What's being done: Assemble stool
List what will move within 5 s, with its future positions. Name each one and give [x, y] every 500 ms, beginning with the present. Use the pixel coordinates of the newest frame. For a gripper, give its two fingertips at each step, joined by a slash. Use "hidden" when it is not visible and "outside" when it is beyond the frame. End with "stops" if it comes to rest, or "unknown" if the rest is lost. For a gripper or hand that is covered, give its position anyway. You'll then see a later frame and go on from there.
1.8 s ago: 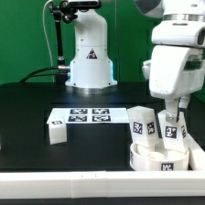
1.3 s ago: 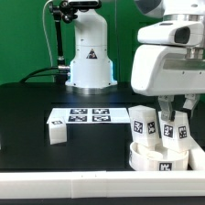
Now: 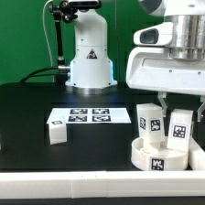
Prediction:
round white stool seat: [160, 154] [159, 154] [159, 153] [158, 153] [157, 152] stops
gripper: [173, 117]/[193, 120] [175, 117]/[190, 120] [179, 117]/[189, 121] [184, 117]/[185, 121] [187, 117]/[182, 121] [183, 113]/[179, 120] [145, 102]/[148, 107] [141, 101]/[154, 107] [118, 104]/[143, 111] [100, 110]/[138, 114] [96, 114]/[136, 115]

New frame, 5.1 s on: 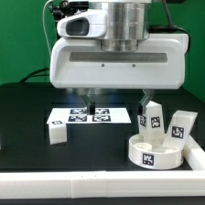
white stool leg: [58, 130] [58, 130] [58, 130] [58, 130] [58, 130] [58, 130] [58, 130] [58, 130] [58, 130] [66, 121] [74, 112]
gripper: [95, 114]/[136, 114] [54, 122]/[90, 121] [46, 123]/[83, 123] [36, 129]/[70, 127] [39, 129]/[72, 127] [41, 129]/[74, 127] [43, 130]/[74, 128] [43, 132]/[74, 130] [42, 135]/[73, 133] [49, 134]/[64, 133] [53, 121]/[70, 120]

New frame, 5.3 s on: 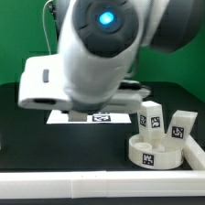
white stool leg: [78, 107] [84, 109] [90, 111] [95, 115] [106, 116] [110, 115] [127, 108] [133, 109] [139, 111] [141, 116] [142, 120]
gripper: [70, 111]/[87, 112] [69, 120]/[87, 121] [84, 111]/[103, 113] [83, 118]/[102, 119] [96, 113]/[115, 113] [100, 107]/[120, 107] [117, 102]/[137, 101] [122, 100]/[142, 98] [128, 104]/[148, 102] [132, 110]/[151, 108] [132, 115]/[151, 113]

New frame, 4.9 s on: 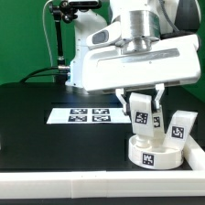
white stool leg: [142, 119] [143, 124] [143, 126] [142, 126] [141, 126] stops
gripper: [132, 114]/[151, 112] [133, 119]/[152, 117] [134, 122]/[153, 121] [131, 124]/[155, 122] [124, 115]/[162, 112] [121, 105]/[161, 101] [121, 107]/[160, 103] [123, 109]/[161, 103] [124, 109]/[162, 103] [122, 110]/[156, 102] [126, 112]/[150, 102]

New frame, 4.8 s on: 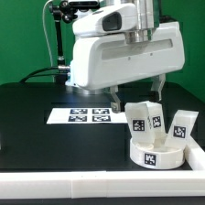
white stool leg: [152, 122] [152, 122] [152, 122] [149, 122] [149, 122] [149, 122] [146, 122] [144, 122] [141, 123] [137, 124] [139, 127]
white stool leg: [181, 131] [181, 131] [181, 131] [181, 131] [181, 131] [182, 131] [181, 129] [181, 127] [179, 125] [175, 122] [168, 121]
white stool leg: [140, 126] [140, 126] [140, 126] [140, 127] [140, 127] [143, 126] [148, 126] [150, 126] [154, 126] [161, 127] [167, 127]
gripper: [122, 111]/[151, 102] [135, 112]/[150, 102] [140, 118]/[145, 108] [142, 119]/[145, 111] [141, 118]/[145, 112] [138, 117]/[150, 113] [138, 116]/[157, 114] [139, 115]/[159, 115] [143, 115]/[161, 116] [154, 115]/[165, 119] [168, 115]/[171, 120]

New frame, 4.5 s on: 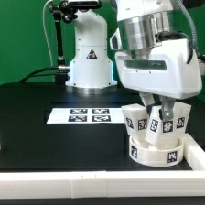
white stool leg: [137, 124] [139, 127] [141, 129] [142, 131] stops
white stool leg: [175, 122] [168, 121] [161, 120] [156, 119] stops
white stool leg: [161, 127] [167, 127] [173, 127] [178, 127] stops
gripper: [154, 115]/[165, 119] [168, 115]/[171, 120] [174, 114]/[172, 120] [180, 99]/[182, 110] [174, 100]/[190, 107] [172, 100]/[203, 102] [169, 103]/outside [169, 105]/[203, 98] [173, 109]/[201, 100] [175, 113]/[189, 103] [173, 117]/[177, 106]

